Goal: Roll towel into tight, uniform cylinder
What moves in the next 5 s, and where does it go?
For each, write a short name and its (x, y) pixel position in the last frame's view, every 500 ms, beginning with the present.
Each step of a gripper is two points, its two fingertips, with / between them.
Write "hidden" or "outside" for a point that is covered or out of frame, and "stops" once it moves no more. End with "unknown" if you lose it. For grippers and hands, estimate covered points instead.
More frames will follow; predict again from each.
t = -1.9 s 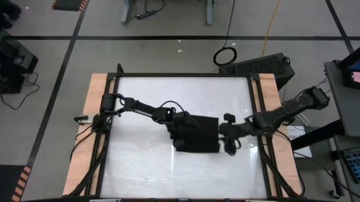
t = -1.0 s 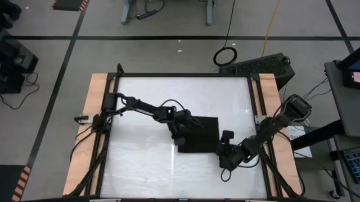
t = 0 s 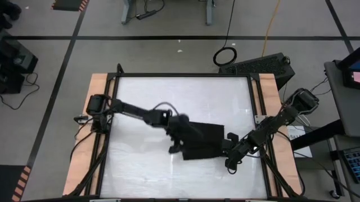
black towel: (203, 140) (206, 140) (209, 140) (208, 142) (204, 144) (201, 146) (201, 146) (200, 145) (202, 147) (207, 148) (208, 147)
robot's left gripper: (189, 146)/(187, 153) (192, 154)/(188, 163) (192, 148)/(189, 156) (188, 159)/(188, 159) (187, 157)/(187, 157) (184, 159)/(184, 159) (185, 159)/(185, 159) (185, 159)/(185, 159) (184, 159)/(184, 160) (189, 160)/(189, 160) (194, 151)/(192, 156)
robot's right gripper: (222, 155)/(222, 154) (225, 154)/(225, 154) (224, 156)/(224, 156) (225, 163)/(225, 158) (225, 167)/(223, 158) (223, 164)/(222, 154) (221, 163)/(220, 153) (218, 158)/(219, 149) (221, 159)/(221, 158) (225, 160)/(225, 160) (225, 160)/(225, 159)

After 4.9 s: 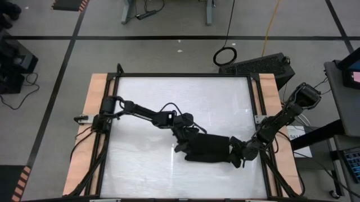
black towel: (208, 148) (209, 147) (211, 146) (213, 146) (212, 150) (204, 161) (203, 161) (201, 161) (199, 159) (201, 166) (203, 161)
robot's left gripper: (194, 154)/(192, 157) (190, 158)/(185, 166) (193, 149)/(189, 157) (194, 145)/(190, 152) (191, 152)/(189, 154) (184, 171)/(183, 171) (182, 172)/(182, 172) (182, 169)/(182, 169) (179, 170)/(179, 170) (181, 161)/(180, 165) (185, 164)/(181, 171)
robot's right gripper: (225, 160)/(225, 159) (225, 160)/(225, 160) (225, 161)/(225, 161) (225, 162)/(225, 162) (224, 163)/(225, 163) (225, 172)/(224, 167) (221, 177)/(219, 168) (220, 178)/(219, 169) (217, 168)/(217, 163) (219, 173)/(219, 173) (221, 168)/(221, 168)

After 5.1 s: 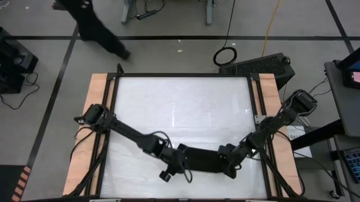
black towel: (203, 160) (205, 157) (206, 158) (206, 160) (204, 163) (200, 160) (195, 160) (195, 160) (195, 159) (195, 157) (196, 152)
robot's left gripper: (186, 166)/(182, 173) (190, 159)/(186, 165) (193, 151)/(188, 160) (190, 158)/(189, 158) (185, 160)/(185, 161) (184, 156)/(184, 156) (179, 155)/(179, 156) (179, 154)/(179, 154) (179, 153)/(179, 153) (180, 150)/(180, 154) (181, 139)/(180, 145)
robot's right gripper: (221, 168)/(221, 168) (221, 167)/(221, 167) (221, 168)/(221, 168) (221, 169)/(221, 168) (223, 171)/(222, 167) (218, 174)/(216, 167) (214, 171)/(213, 163) (212, 172)/(210, 165) (208, 172)/(207, 165) (209, 168)/(209, 161) (208, 164)/(209, 158)

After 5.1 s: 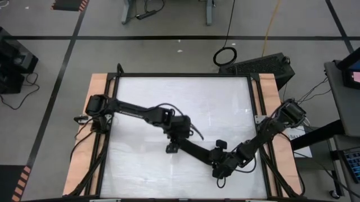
black towel: (196, 151) (198, 149) (196, 144) (191, 136) (187, 128) stops
robot's left gripper: (182, 141)/(181, 148) (187, 139)/(186, 147) (183, 134)/(183, 141) (179, 128)/(180, 136) (176, 134)/(175, 143) (163, 136)/(163, 146) (152, 128)/(153, 138) (148, 128)/(149, 135) (146, 125)/(148, 131) (144, 123)/(146, 130) (145, 132)/(146, 138)
robot's right gripper: (208, 163)/(208, 156) (205, 158)/(206, 152) (203, 154)/(204, 148) (198, 147)/(201, 141) (191, 138)/(194, 134) (190, 143)/(192, 139) (216, 134)/(215, 127) (224, 133)/(223, 126) (225, 131)/(224, 128) stops

